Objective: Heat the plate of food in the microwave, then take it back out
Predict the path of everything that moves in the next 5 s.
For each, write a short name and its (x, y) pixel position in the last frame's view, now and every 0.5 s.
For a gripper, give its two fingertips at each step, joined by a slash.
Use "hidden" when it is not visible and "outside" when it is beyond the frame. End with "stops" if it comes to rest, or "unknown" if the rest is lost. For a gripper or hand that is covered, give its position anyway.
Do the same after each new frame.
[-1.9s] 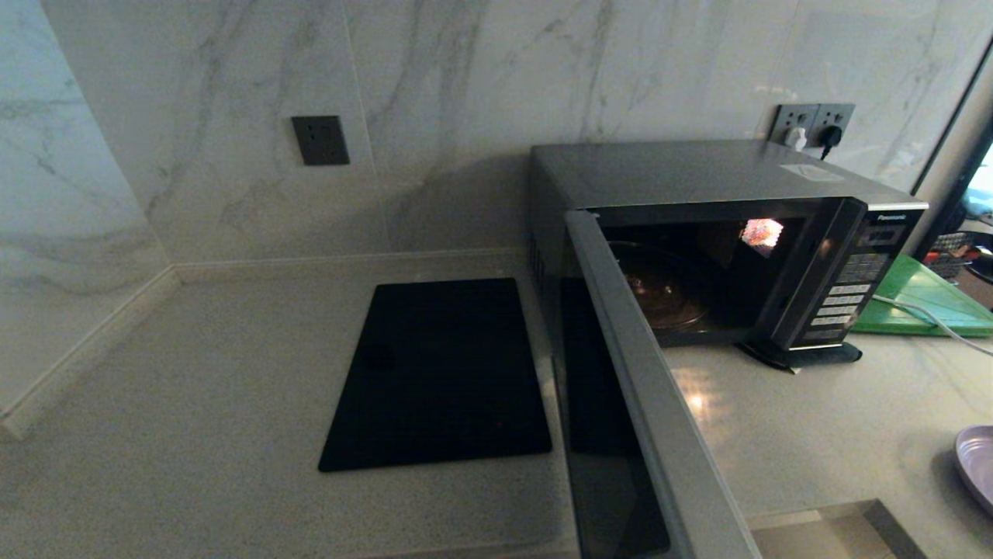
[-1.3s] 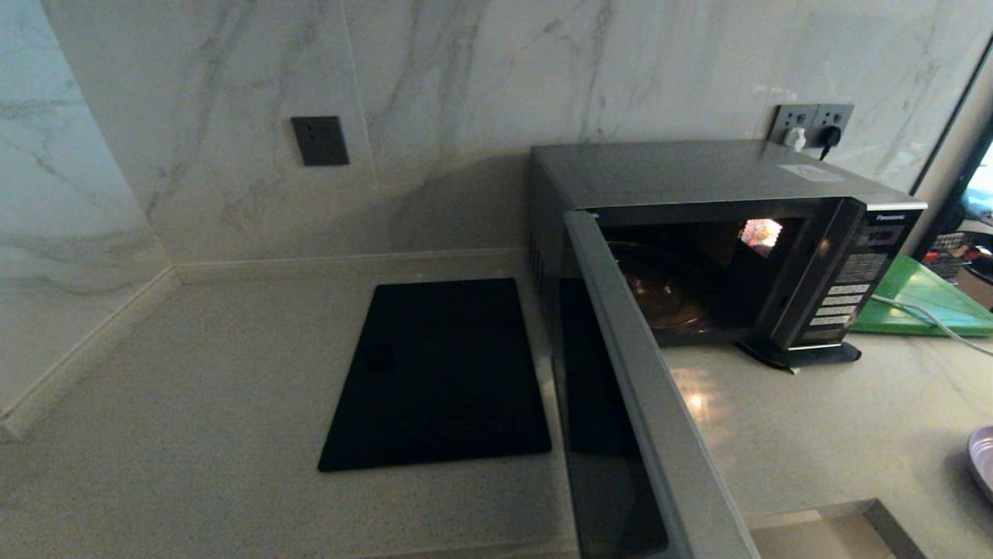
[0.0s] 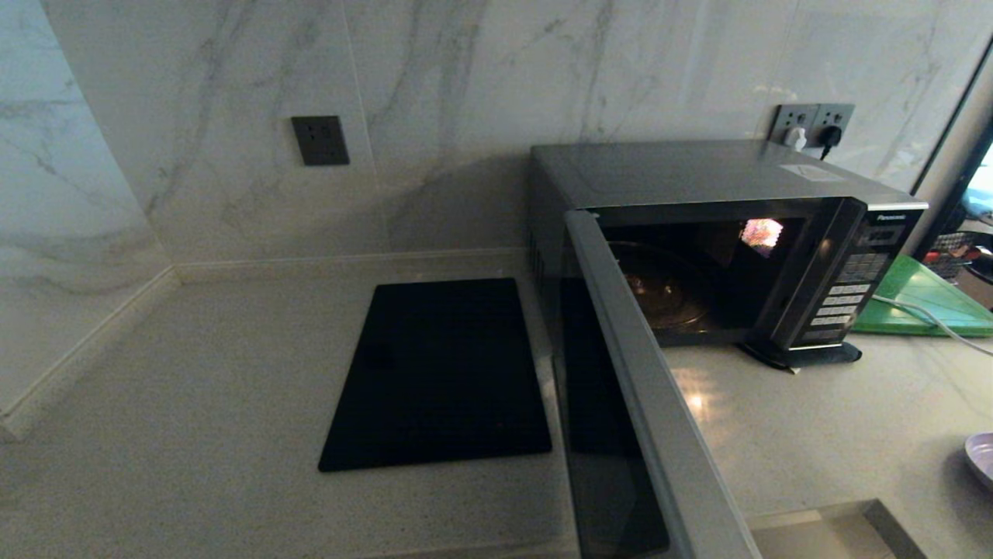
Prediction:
purple plate of fries: (982, 458) (981, 457) (975, 451) (969, 428) (964, 390) (958, 352) (950, 336) (927, 348) (878, 360) (811, 356) (756, 339)
robot's right gripper: outside outside outside outside outside outside outside outside (970, 416)/(973, 422) (895, 401)/(899, 406) (826, 374)/(829, 379)

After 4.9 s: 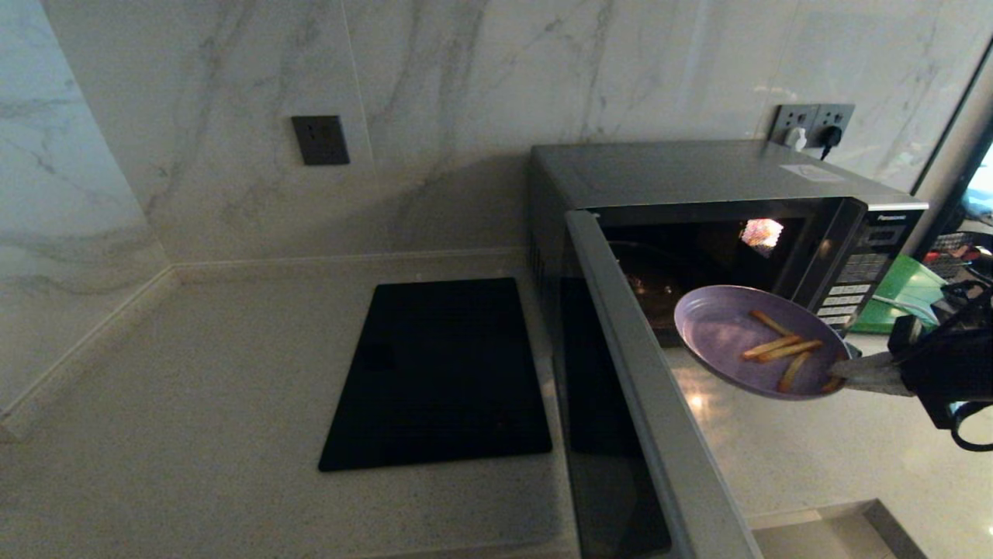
purple plate of fries: (762, 342) (719, 323) (697, 307) (673, 297) (661, 293) stops
robot's right gripper: (834, 379)/(838, 383) (776, 358)/(779, 362) (760, 339)/(763, 343) (729, 322)/(731, 325) (710, 318)/(713, 321) (703, 315)/(706, 318) (701, 319)/(704, 321) (701, 319)/(707, 325) (694, 304)/(721, 332) (708, 285)/(743, 322) (725, 288)/(768, 329)

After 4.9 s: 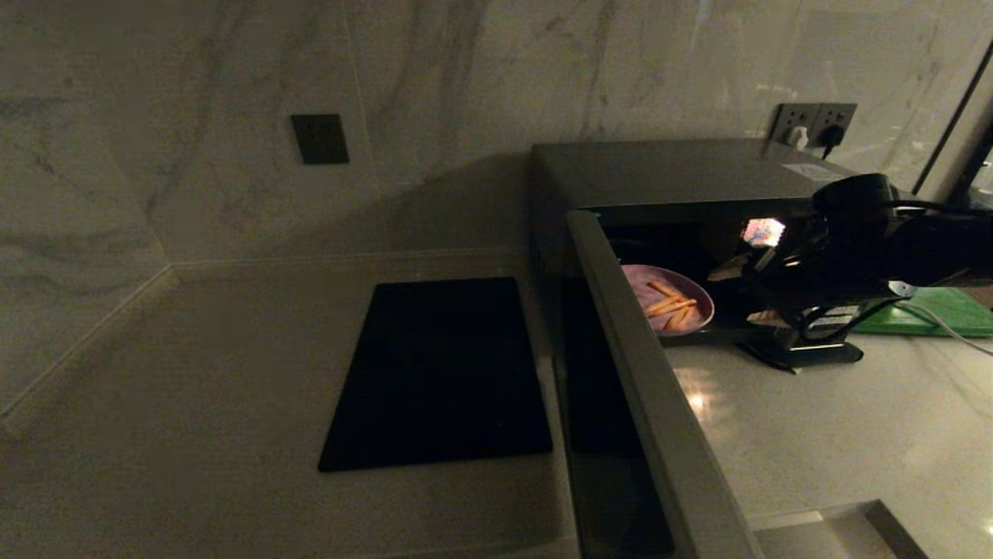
robot's right gripper: (715, 281)/(754, 320) (791, 318)/(826, 344) outside outside outside outside (954, 94)/(956, 96) (782, 171)/(784, 173) (657, 351)/(660, 352) (659, 412)/(662, 412) (666, 441)/(669, 441)

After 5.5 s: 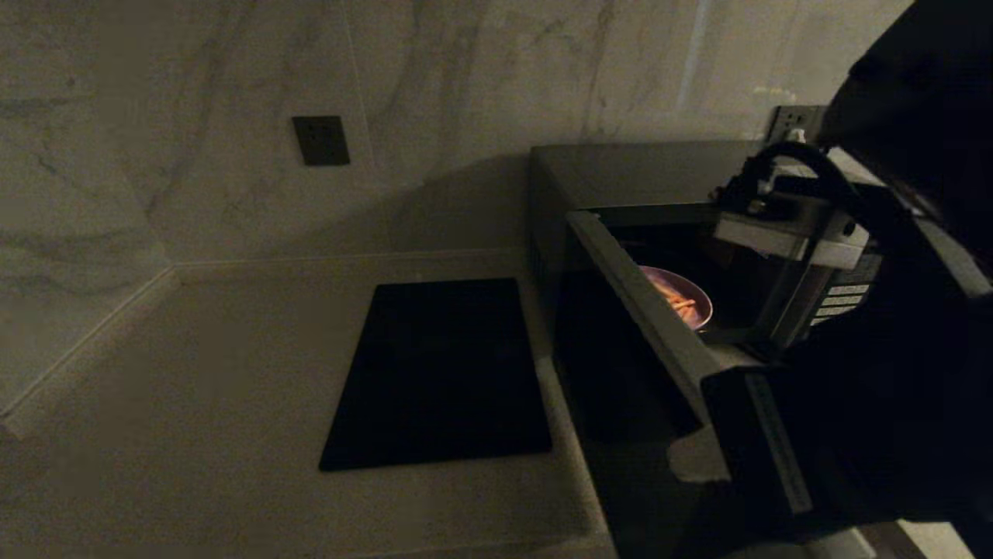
microwave door: (670, 416) (703, 397) (735, 377) (751, 366) (753, 359) (751, 343) (743, 322) (727, 306) (718, 300) (714, 295) (712, 292)
robot's right gripper: (694, 459)/(697, 459) (720, 454)/(724, 453) (776, 375)/(780, 375) (833, 365)/(836, 366) (848, 347)/(851, 348) (845, 321)/(848, 322) (838, 290)/(840, 291) (830, 266)/(832, 267) (813, 246)/(815, 247) (801, 242)/(802, 243) (797, 234)/(798, 234)

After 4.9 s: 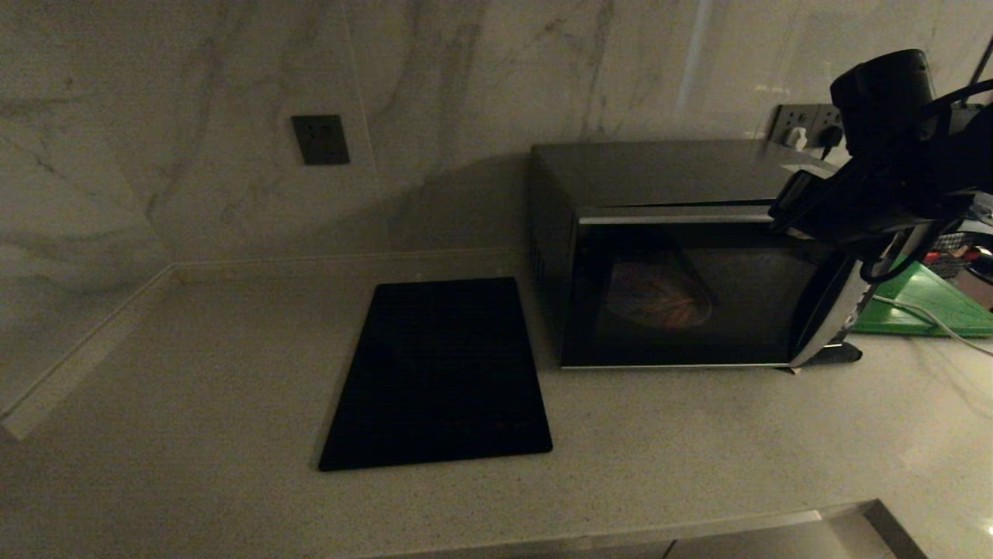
robot's right gripper: (797, 235)/(799, 236) (792, 230)/(794, 231) (789, 229)/(791, 230) (787, 229)/(789, 230) (784, 230)/(786, 231) (780, 229)/(781, 230) (778, 231)/(780, 232) (809, 237)/(811, 238) (977, 281)/(979, 283) (984, 322)/(985, 323) (955, 317)/(955, 318)

